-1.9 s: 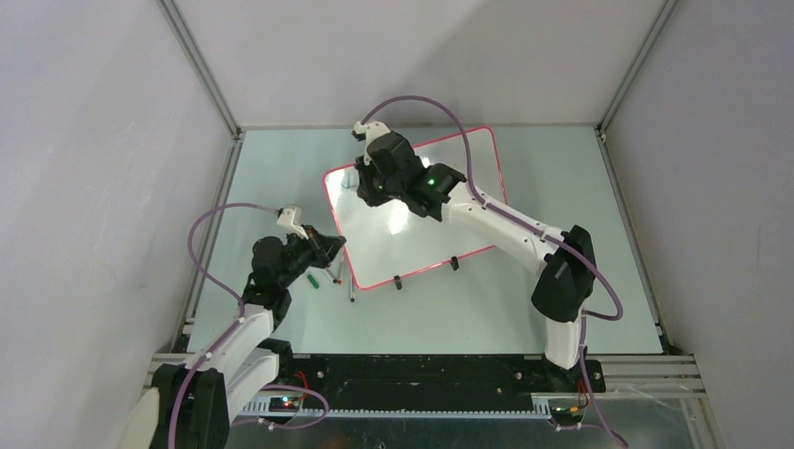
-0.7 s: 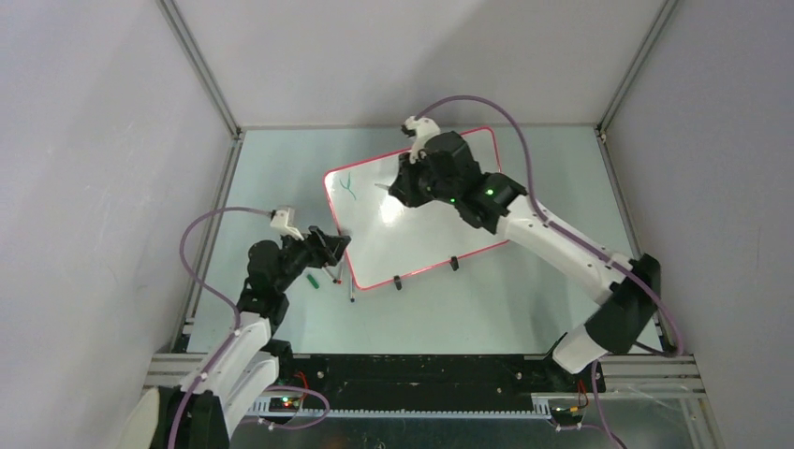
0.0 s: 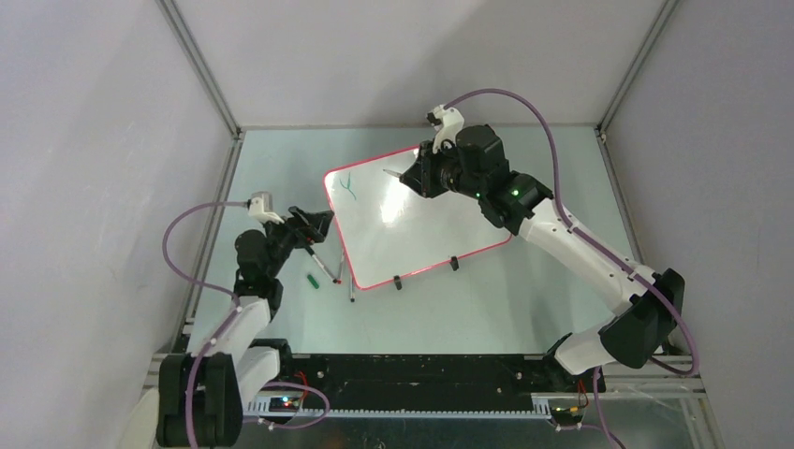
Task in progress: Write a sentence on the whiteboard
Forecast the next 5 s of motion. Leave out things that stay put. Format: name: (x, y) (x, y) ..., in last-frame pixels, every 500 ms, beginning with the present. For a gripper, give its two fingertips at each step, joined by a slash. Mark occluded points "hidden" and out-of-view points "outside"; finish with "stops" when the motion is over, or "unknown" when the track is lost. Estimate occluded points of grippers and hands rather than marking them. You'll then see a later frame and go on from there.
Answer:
green-ink marker: (399, 175) (389, 183) (382, 186) (378, 186) stops
robot's left gripper: (308, 215)/(330, 211) (326, 200)/(339, 203) (340, 200)/(342, 200) (339, 200)/(339, 200) (338, 202)/(338, 202) (336, 203)/(336, 203) (339, 200)/(339, 200) stops
robot's right gripper: (404, 177)/(405, 176) (397, 174)/(398, 173) (387, 185)/(389, 184) (379, 190)/(381, 189) stops

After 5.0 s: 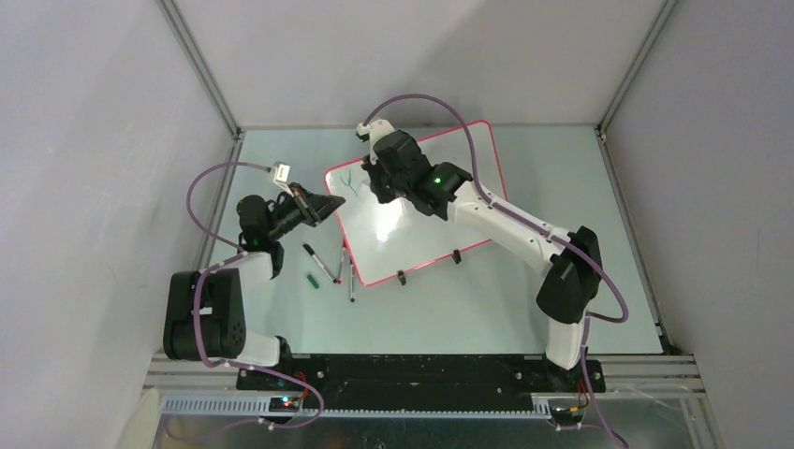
green-ink marker: (373, 185) (372, 185) (371, 185) (373, 190) (378, 189) (378, 186) (377, 182) (383, 176) stops
robot's right gripper: (375, 186)/(376, 185) (374, 186)/(375, 185) (372, 187)/(373, 186) (373, 194)/(375, 193) (378, 190)/(379, 189) (378, 184)/(380, 184) (375, 183)/(377, 182) (373, 189)/(374, 188) (390, 175)/(392, 174) stops

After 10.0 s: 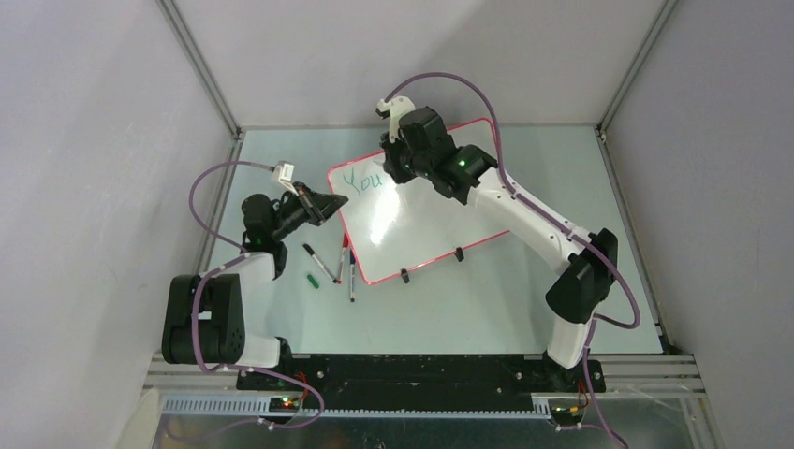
green-ink marker: (387, 166) (386, 167) (386, 166) (391, 169) (403, 169) stops
robot's right gripper: (388, 166)/(390, 165) (388, 168)/(389, 167) (388, 168)/(390, 167) (391, 169)/(393, 169) (404, 167)/(406, 167) (410, 180)/(411, 180) (402, 177)/(403, 176) (399, 175)/(400, 175) (400, 178)/(401, 177) stops

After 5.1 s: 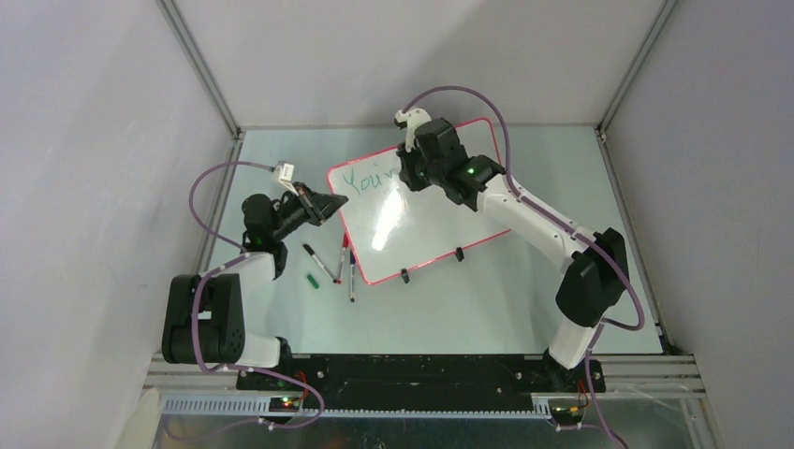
green-ink marker: (403, 172) (402, 171) (411, 171) (410, 173) (407, 174) (409, 170) (409, 166) (407, 166) (406, 172) (411, 175) (424, 176)
robot's right gripper: (404, 175)/(406, 174) (404, 173)/(405, 172) (412, 174)/(413, 173) (410, 175)/(412, 175) (408, 176)/(410, 175) (411, 174)/(412, 173) (409, 167)/(411, 166) (407, 169)/(408, 168) (406, 177)/(407, 176) (412, 180)/(413, 179) (422, 178)/(423, 178)

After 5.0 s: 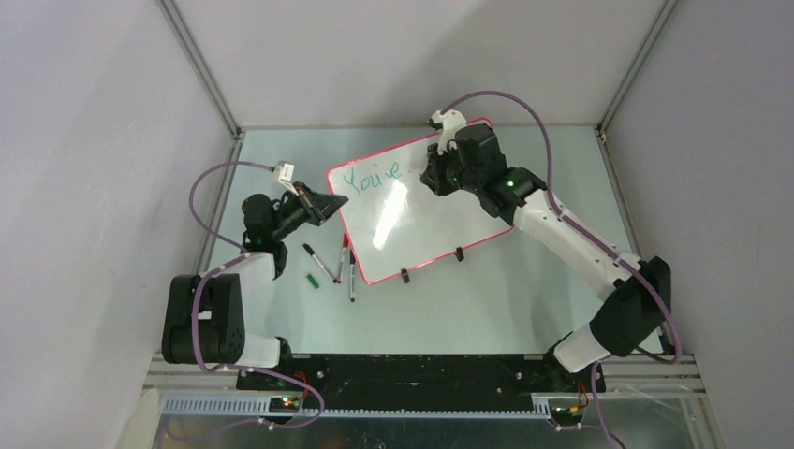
green-ink marker: (426, 176) (490, 152) hidden hidden hidden hidden hidden hidden (429, 187) (426, 180) (434, 170)
robot's left gripper: (345, 198)/(345, 198) (345, 198)/(345, 198) (345, 198)/(345, 198) (342, 197)/(344, 197) (342, 195)/(344, 195) (343, 193)/(345, 194) (344, 193)/(346, 193) (340, 207)/(346, 208) (343, 219)/(348, 219) stops
robot's right gripper: (424, 177)/(426, 176) (486, 150)/(488, 150) (524, 170)/(525, 171) (509, 188)/(510, 189) (514, 201)/(515, 202) (521, 208)/(522, 208) (516, 175)/(517, 176) (453, 178)/(454, 177) (420, 185)/(421, 184) (433, 176)/(435, 176) (438, 168)/(439, 167)

